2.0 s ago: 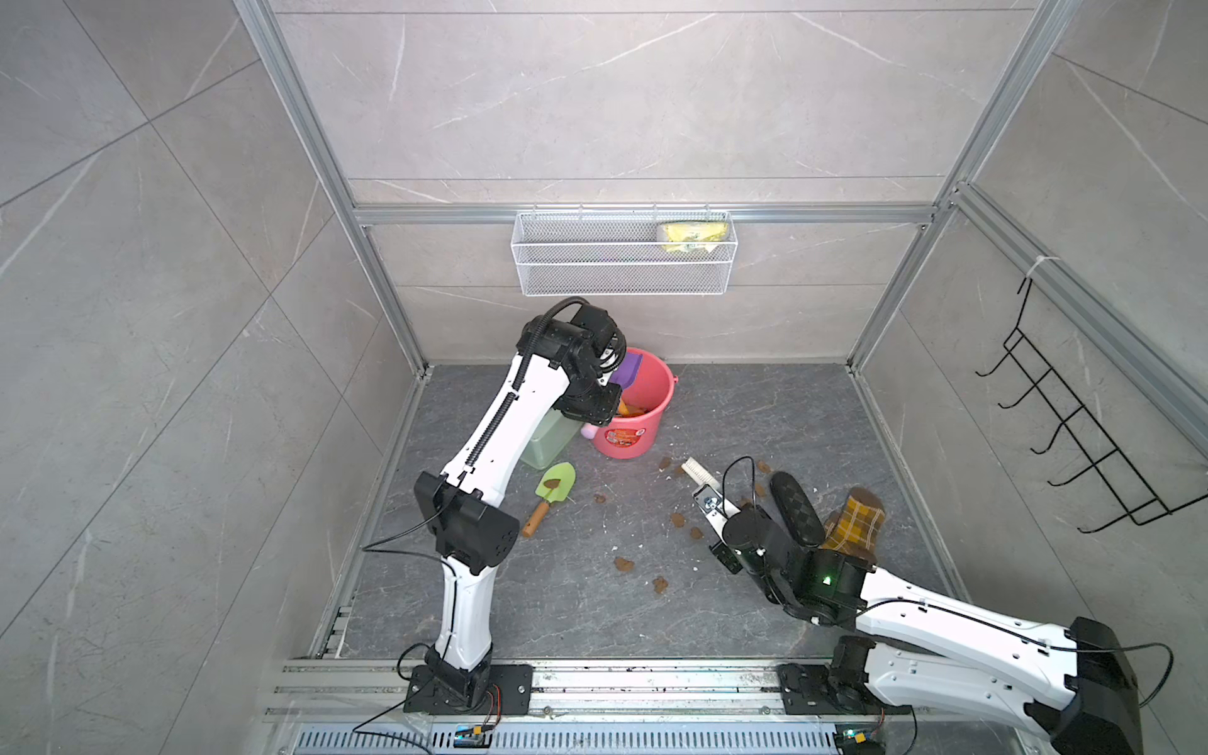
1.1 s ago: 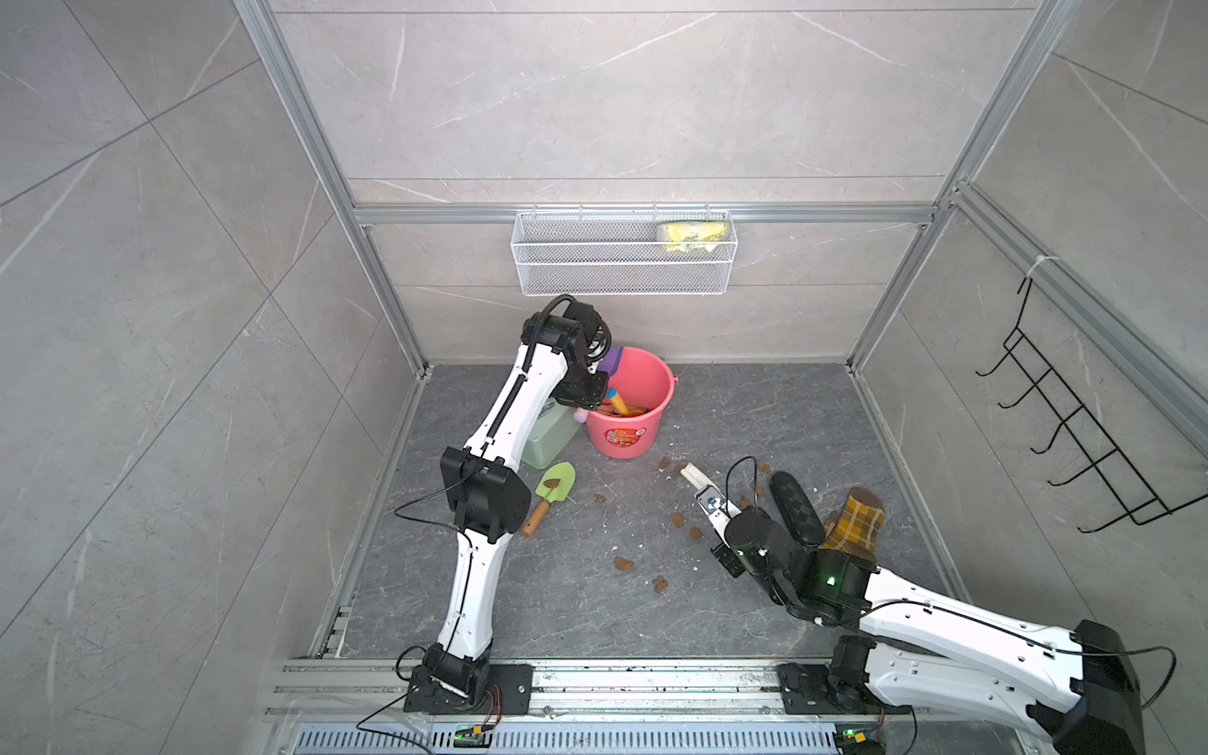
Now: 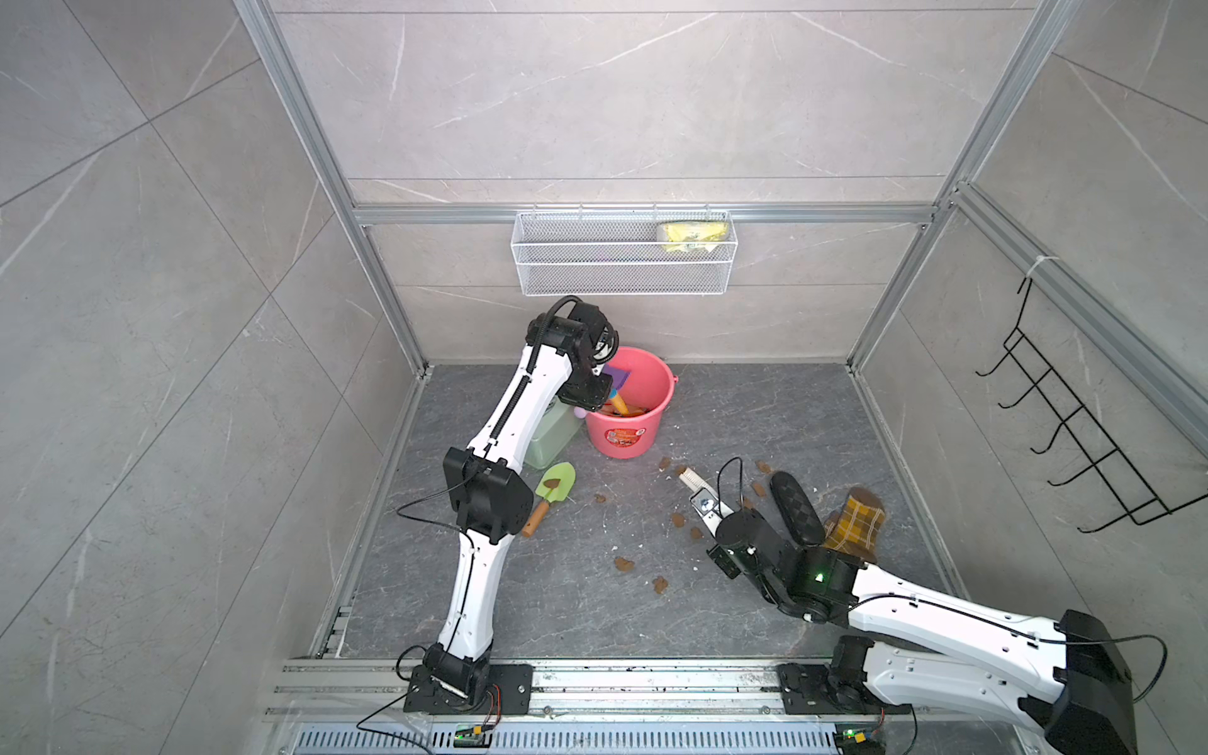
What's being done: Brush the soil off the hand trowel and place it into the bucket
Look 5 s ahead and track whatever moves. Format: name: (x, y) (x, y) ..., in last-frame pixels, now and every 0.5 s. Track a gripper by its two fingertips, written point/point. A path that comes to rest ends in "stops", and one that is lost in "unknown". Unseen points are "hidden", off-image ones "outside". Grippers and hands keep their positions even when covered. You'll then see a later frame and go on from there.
green trowel with wooden handle: (549, 496) (549, 496) (549, 496) (549, 496) (549, 496) (549, 497) (549, 498) (549, 498) (549, 498) (553, 502) (600, 500)
white and green brush: (710, 500) (708, 502) (708, 502) (679, 510) (668, 518) (664, 522) (664, 523) (664, 521) (664, 521) (666, 519) (653, 536)
robot's left gripper: (587, 406)/(599, 409) (596, 404)/(609, 408) (595, 398)/(617, 404) (551, 449)/(578, 451) (522, 514)/(549, 509) (532, 517)/(557, 512) (542, 523)/(557, 519) (542, 524)/(557, 520) (543, 528)/(556, 524) (548, 534)/(558, 531) (588, 534)/(598, 532)
robot's right gripper: (715, 519)/(720, 515) (713, 520)/(717, 516) (712, 520)/(716, 516) (693, 526)/(697, 522) (676, 536)/(679, 532) (677, 537)/(680, 533) (675, 539)/(678, 535) (675, 538)/(678, 534) (674, 537)/(678, 534) (677, 535)/(680, 531) (668, 553)/(670, 547)

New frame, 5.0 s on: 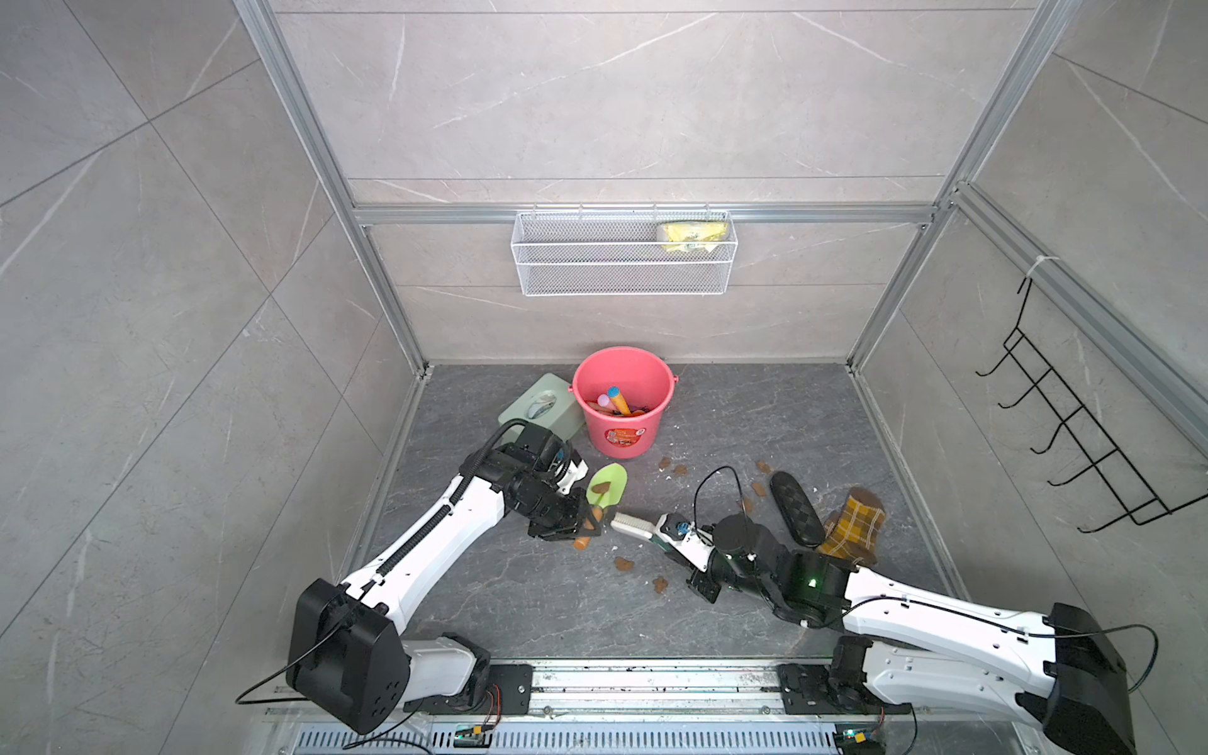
green trowel with wooden handle: (600, 500) (615, 506) (633, 502) stops
white and green brush: (653, 536) (662, 544) (673, 525) (673, 510) (687, 497) (693, 500) (684, 510) (683, 512) (702, 498) (687, 504) (683, 496)
robot's right gripper: (668, 553)/(670, 548) (683, 560)/(686, 555) (694, 537)/(696, 535) (685, 526)/(686, 525) (712, 500)/(713, 500) (713, 512)/(714, 512) (712, 516)/(713, 516) (703, 520)/(704, 521) (727, 502)/(728, 503) (699, 520)/(700, 520) (705, 497)/(706, 498)

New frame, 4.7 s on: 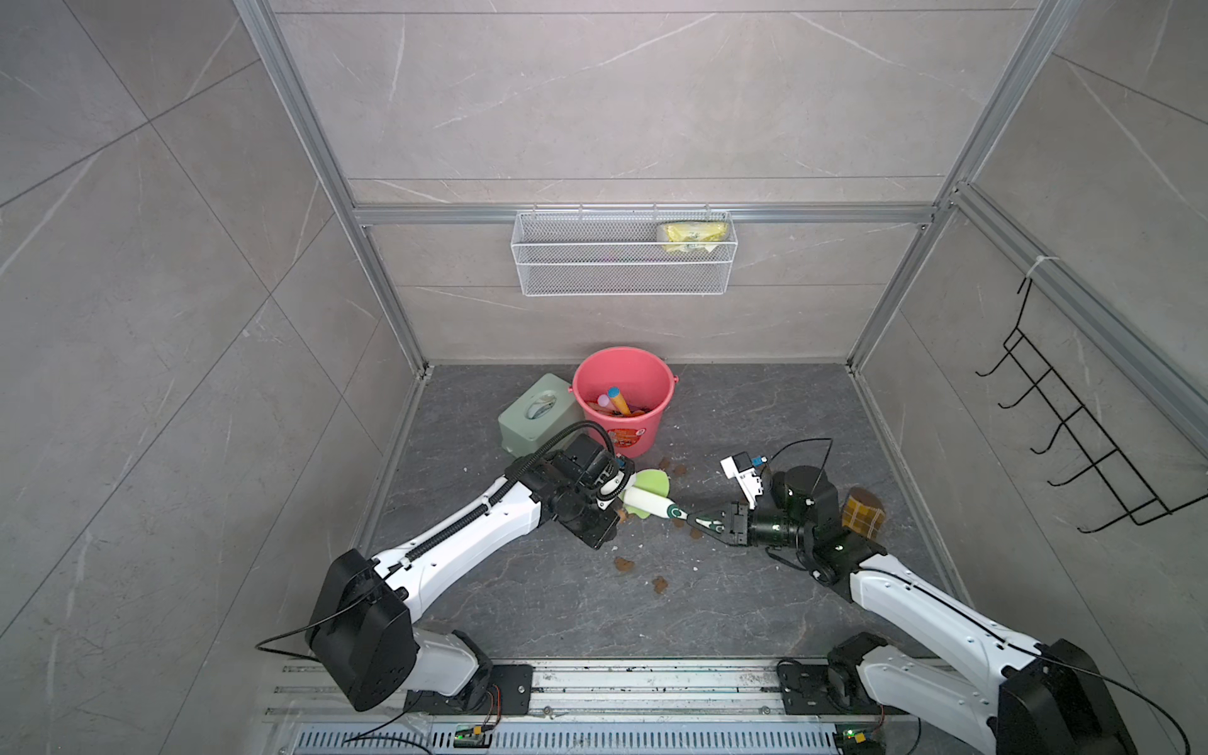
green trowel with wooden handle: (632, 506) (632, 506) (632, 506) (632, 500) (606, 474) (616, 499) stops
white and green brush: (672, 512) (691, 485) (666, 508) (706, 485) (695, 508) (666, 537) (659, 544) (679, 525) (675, 534) stops
robot's left gripper: (604, 529)/(613, 536) (604, 530)/(613, 537) (604, 530)/(613, 537) (603, 525)/(612, 532) (589, 507)/(599, 508) (595, 533)/(606, 533) (602, 542)/(613, 542) (602, 538)/(613, 538) (597, 543)/(609, 544) (593, 532)/(604, 533) (593, 535)/(605, 537)
robot's right gripper: (688, 520)/(689, 520) (706, 496)/(707, 497) (681, 516)/(682, 517) (718, 495)/(720, 496) (711, 522)/(714, 520) (671, 560)/(674, 555) (664, 551)/(666, 546) (687, 535)/(690, 530) (682, 544)/(684, 539) (681, 553)/(684, 548) (681, 539)/(683, 534)

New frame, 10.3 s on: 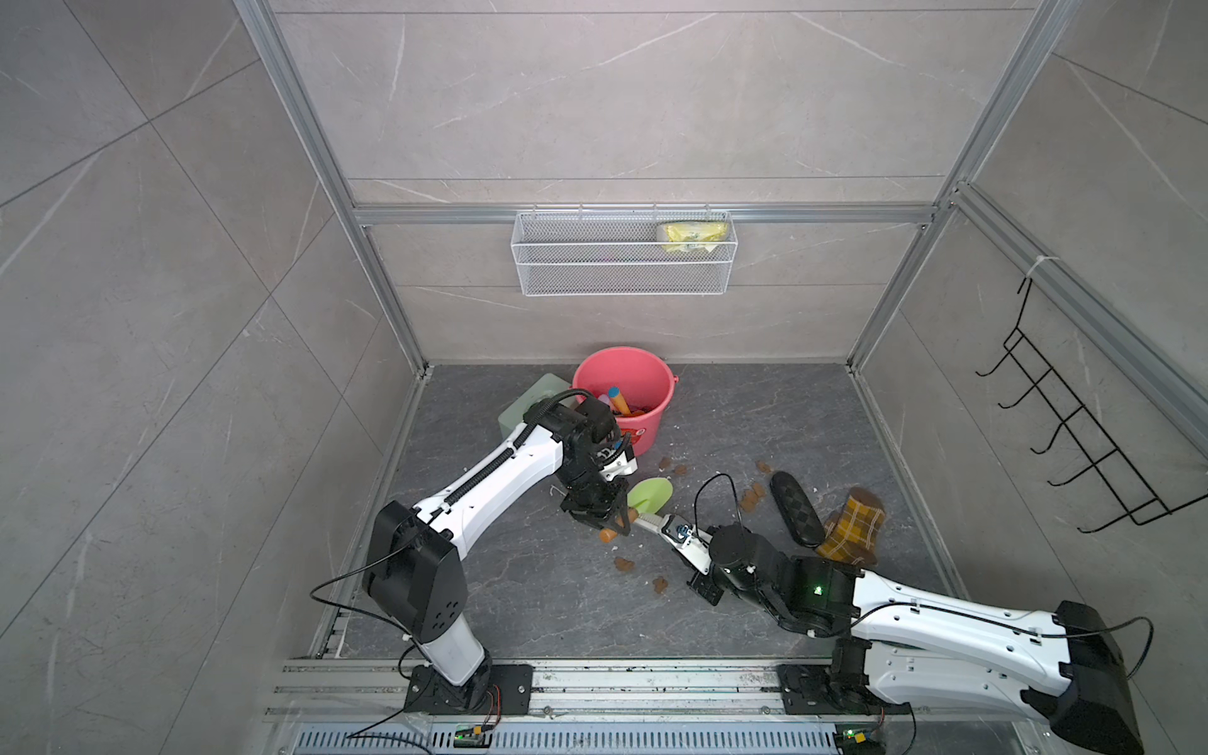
green trowel with wooden handle: (640, 506) (630, 493) (634, 502) (639, 502) (635, 496) (637, 502) (637, 498) (637, 493) (638, 494) (639, 494) (633, 480)
white and green brush: (672, 534) (670, 534) (668, 534) (673, 532) (669, 531) (671, 532) (672, 527) (669, 523) (667, 522) (675, 514) (689, 488)
robot's right gripper: (675, 549)/(678, 544) (685, 555)/(688, 550) (679, 552)/(682, 547) (674, 540)/(677, 535) (682, 550)/(686, 545) (675, 558)/(678, 552) (684, 536)/(687, 531) (668, 541)/(671, 535) (688, 521)/(691, 516) (672, 530)/(675, 525) (699, 507)/(704, 503)

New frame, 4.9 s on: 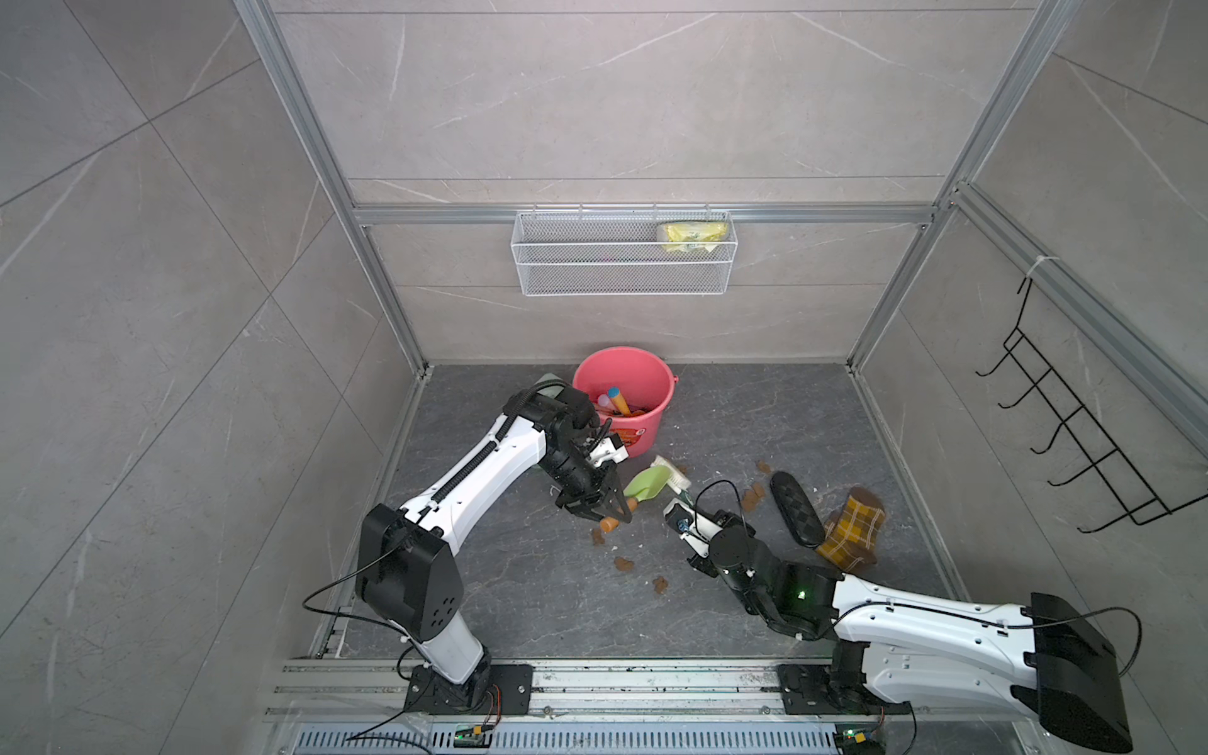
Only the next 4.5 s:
green trowel with wooden handle: (638, 495) (618, 439) (604, 391) (602, 373) (604, 377) (602, 399) stops
white and green brush: (685, 491) (699, 480) (707, 475) (706, 476) (706, 476) (704, 479) (701, 481) (711, 472) (721, 462) (720, 460)
robot's left gripper: (619, 524)/(629, 521) (597, 491)/(608, 491) (583, 411)/(595, 411) (585, 401)/(596, 403) (586, 401)/(597, 403) (585, 398)/(598, 401) (588, 388)/(603, 391) (565, 399)/(586, 400) (565, 443)/(585, 440) (568, 458)/(587, 454)
robot's right gripper: (692, 512)/(695, 508) (715, 493)/(720, 489) (712, 498)/(716, 494) (711, 499)/(715, 496) (711, 500)/(715, 496) (708, 502)/(713, 498) (705, 504)/(710, 500) (742, 473)/(746, 472) (720, 467)/(722, 469) (719, 462)/(725, 470)

